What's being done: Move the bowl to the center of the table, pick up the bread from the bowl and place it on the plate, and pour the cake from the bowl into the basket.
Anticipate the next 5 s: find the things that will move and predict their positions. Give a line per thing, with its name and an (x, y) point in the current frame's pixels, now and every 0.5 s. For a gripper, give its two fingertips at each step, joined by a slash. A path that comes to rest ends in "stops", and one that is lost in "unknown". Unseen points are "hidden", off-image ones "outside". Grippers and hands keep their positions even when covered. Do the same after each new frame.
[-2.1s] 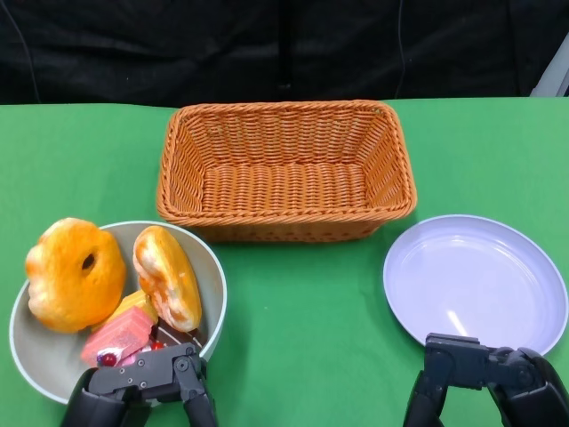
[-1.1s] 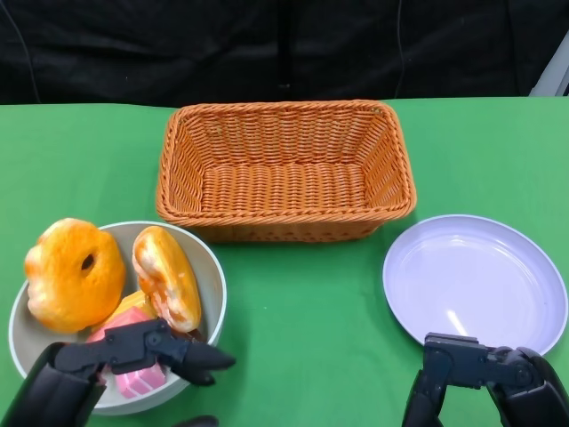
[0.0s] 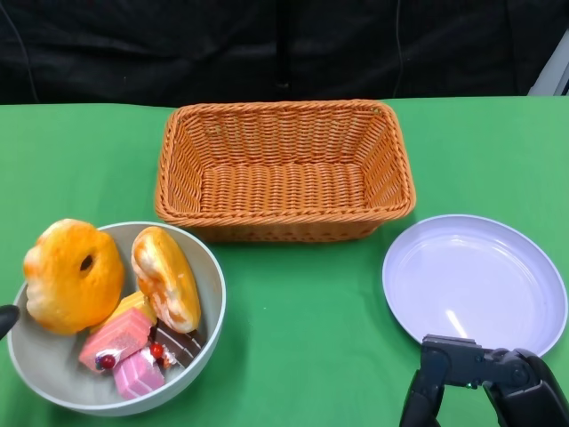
pale blue-grey bowl: (117, 318) (120, 317) (123, 317) (176, 311) (234, 316) (292, 323) (313, 326) (328, 327) (350, 328) (351, 333) (338, 331)
plain golden ring bread: (76, 276) (78, 275) (80, 274) (132, 267) (185, 270) (239, 278) (256, 282) (266, 283) (285, 282) (285, 289) (274, 294)
orange and white striped ring bread: (167, 278) (170, 278) (172, 278) (221, 273) (275, 279) (332, 285) (354, 287) (365, 286) (371, 270) (390, 234) (447, 226)
salmon pink cake slice: (116, 339) (119, 339) (121, 338) (172, 332) (224, 336) (279, 344) (299, 346) (311, 347) (328, 347) (329, 354) (323, 355)
yellow cake slice: (126, 314) (129, 314) (131, 313) (180, 307) (231, 311) (284, 317) (302, 319) (312, 320) (325, 320) (328, 323) (323, 325)
magenta striped cake slice: (140, 372) (142, 371) (144, 371) (195, 366) (248, 373) (305, 382) (326, 384) (338, 385) (356, 387) (358, 394) (353, 393)
chocolate striped cake slice: (177, 343) (180, 343) (183, 343) (230, 337) (281, 342) (335, 348) (354, 349) (365, 349) (377, 349) (380, 349) (375, 348)
left gripper: (0, 383)/(18, 312) (29, 357)/(26, 303) (58, 332)/(34, 294) (104, 303)/(85, 291) (156, 308)/(142, 291) (209, 322)/(201, 300) (230, 332)/(220, 304) (241, 339)/(233, 305) (246, 339)/(254, 302) (238, 339)/(247, 304) (205, 331)/(214, 288)
right gripper: (435, 425)/(410, 425) (437, 425)/(412, 425) (439, 425)/(415, 425) (441, 425)/(416, 425) (388, 385)/(362, 329) (332, 354)/(309, 262) (340, 334)/(317, 243) (357, 317)/(334, 245) (353, 296)/(337, 278) (379, 254)/(366, 244) (440, 232)/(422, 219)

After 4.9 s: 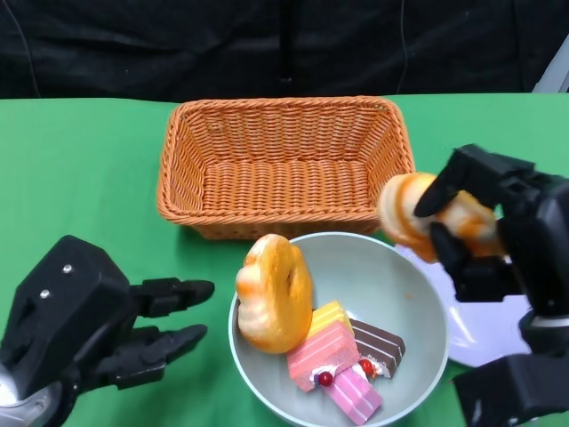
plain golden ring bread: (274, 294) (274, 294) (274, 294) (274, 294) (275, 294) (276, 295) (282, 298) (294, 293) (305, 288) (311, 283) (292, 279)
orange and white striped ring bread: (440, 219) (477, 254) (488, 262) (476, 239) (482, 238) stops
left gripper: (206, 329)/(214, 288) (202, 338)/(212, 285) (200, 344)/(211, 284) (201, 344)/(212, 284) (212, 349)/(223, 289) (237, 363)/(249, 303) (245, 369)/(260, 310) (237, 368)/(260, 313) (228, 367)/(260, 316) (217, 360)/(255, 313) (194, 332)/(227, 286)
right gripper: (433, 225)/(417, 213) (466, 261)/(443, 242) (479, 293)/(459, 236) (449, 299)/(441, 182) (389, 299)/(376, 172) (318, 334)/(288, 209) (284, 359)/(250, 251) (292, 339)/(267, 269) (300, 319)/(285, 288) (318, 294)/(309, 294) (374, 250)/(362, 251)

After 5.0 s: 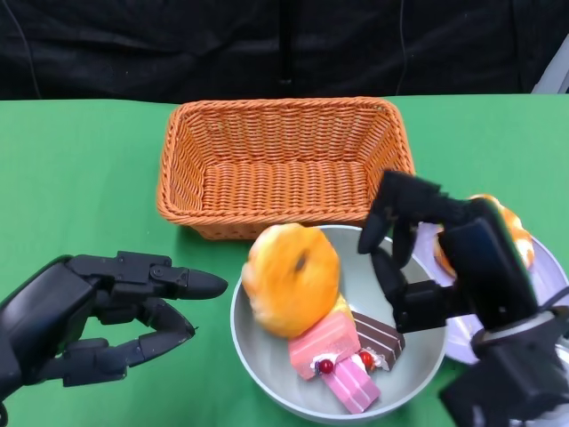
plain golden ring bread: (292, 279) (292, 279) (292, 279) (292, 279) (292, 279) (303, 276) (316, 271) (341, 263) (413, 241) (479, 228) (523, 252)
left gripper: (194, 332)/(227, 286) (193, 338)/(227, 290) (198, 348)/(232, 297) (207, 359)/(242, 309) (221, 386)/(260, 344) (225, 394)/(266, 353) (227, 396)/(269, 356) (225, 396)/(267, 353) (204, 381)/(249, 331) (188, 369)/(233, 313) (187, 367)/(231, 308)
right gripper: (374, 250)/(362, 251) (415, 256)/(398, 263) (385, 287)/(360, 246) (321, 322)/(286, 211) (286, 332)/(253, 224) (283, 322)/(258, 240) (287, 308)/(272, 258) (306, 289)/(300, 265) (382, 256)/(385, 230) (451, 233)/(459, 205) (491, 257)/(489, 227)

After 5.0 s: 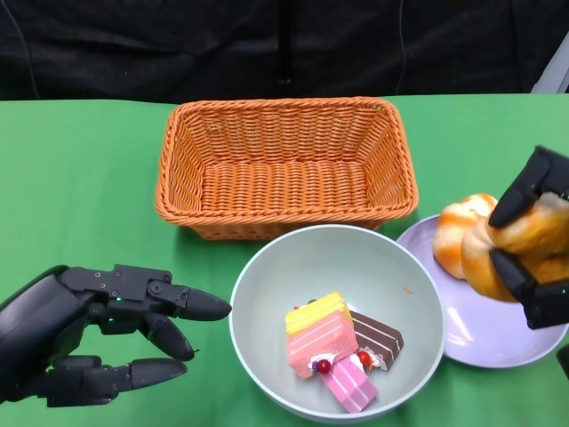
pale blue-grey bowl: (338, 324) (338, 324) (338, 324) (338, 324) (338, 324) (338, 324) (339, 322) (344, 308) (312, 319) (284, 299) (281, 225)
plain golden ring bread: (525, 248) (502, 311) (486, 306) (470, 297) (456, 289) (457, 289) (458, 288) (460, 280) stops
salmon pink cake slice: (324, 344) (324, 344) (324, 344) (324, 344) (324, 344) (324, 344) (323, 344) (321, 342) (287, 355) (261, 342) (268, 274)
yellow cake slice: (318, 316) (318, 316) (318, 316) (318, 316) (318, 316) (318, 316) (318, 315) (316, 311) (284, 322) (254, 309) (258, 245)
magenta striped cake slice: (350, 383) (350, 383) (350, 383) (350, 383) (350, 383) (350, 383) (351, 380) (358, 364) (328, 376) (305, 356) (317, 274)
chocolate striped cake slice: (376, 339) (376, 339) (376, 339) (376, 339) (376, 339) (376, 339) (377, 337) (380, 319) (347, 331) (322, 309) (333, 229)
left gripper: (187, 367)/(231, 309) (188, 364)/(232, 304) (193, 369)/(247, 304) (198, 376)/(263, 305) (205, 381)/(278, 309) (220, 381)/(290, 340) (233, 385)/(289, 359) (256, 375)/(298, 355) (238, 384)/(265, 364) (207, 370)/(237, 354) (216, 328)/(238, 291)
right gripper: (492, 252)/(492, 223) (478, 327)/(450, 280) (466, 327)/(445, 249) (453, 323)/(442, 212) (442, 320)/(441, 181) (445, 331)/(449, 189) (444, 334)/(453, 189) (443, 330)/(461, 184) (462, 302)/(496, 160) (462, 308)/(483, 187) (429, 348)/(410, 291)

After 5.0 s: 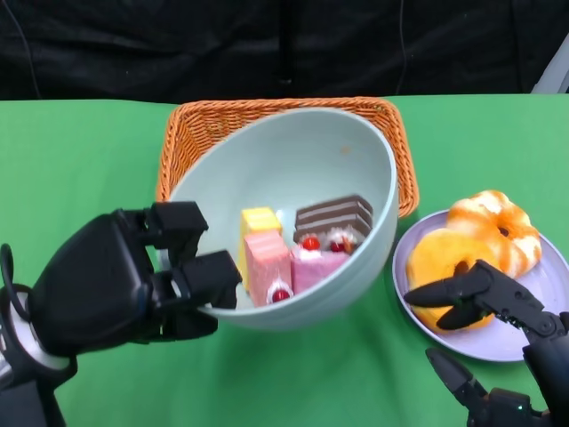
pale blue-grey bowl: (281, 220) (296, 172) (298, 139) (294, 117) (279, 115) (253, 125) (265, 124) (270, 114) (270, 139) (276, 162) (284, 254)
salmon pink cake slice: (269, 270) (269, 192) (269, 144) hidden hidden hidden hidden hidden hidden hidden hidden
yellow cake slice: (259, 240) (260, 210) hidden hidden hidden hidden hidden hidden hidden hidden hidden
magenta striped cake slice: (317, 269) (316, 221) hidden hidden hidden hidden hidden hidden hidden hidden (260, 176)
chocolate striped cake slice: (333, 223) (336, 181) hidden hidden hidden hidden hidden hidden hidden hidden (233, 190)
left gripper: (217, 325)/(238, 286) (238, 257)/(243, 207) (255, 196)/(244, 148) (260, 157)/(240, 122) (244, 129)/(231, 114) (200, 121)/(212, 120) (204, 126)/(224, 125) (206, 131)/(216, 120) (209, 168)/(211, 140) (222, 208)/(221, 168) (238, 326)/(238, 274)
right gripper: (427, 350)/(405, 298) (431, 362)/(398, 339) (431, 373)/(398, 352) (426, 379)/(396, 356) (422, 383)/(393, 361) (421, 383)/(393, 361) (422, 383)/(395, 360) (429, 382)/(401, 360) (430, 382)/(403, 361) (429, 381)/(403, 360) (429, 375)/(404, 356)

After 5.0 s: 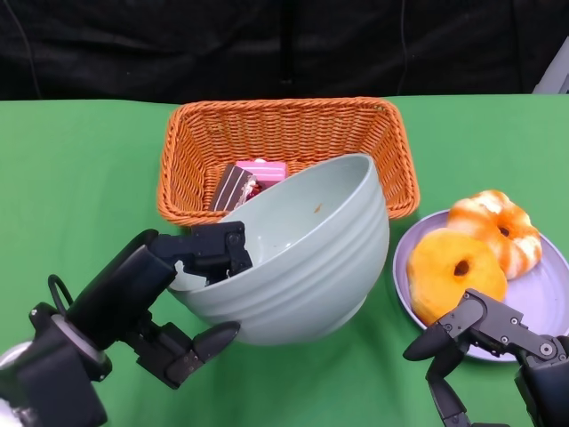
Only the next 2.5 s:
pale blue-grey bowl: (284, 254) (280, 318) (265, 330) (258, 328) stops
left gripper: (238, 326)/(238, 274) (213, 400)/(253, 377) (206, 422)/(240, 418) (231, 425)/(302, 393) (247, 384)/(293, 335) (256, 353)/(276, 295)
right gripper: (429, 375)/(404, 356) (430, 374)/(406, 354) (430, 366)/(408, 350) (418, 369)/(395, 351) (403, 376)/(378, 361) (394, 382)/(366, 368)

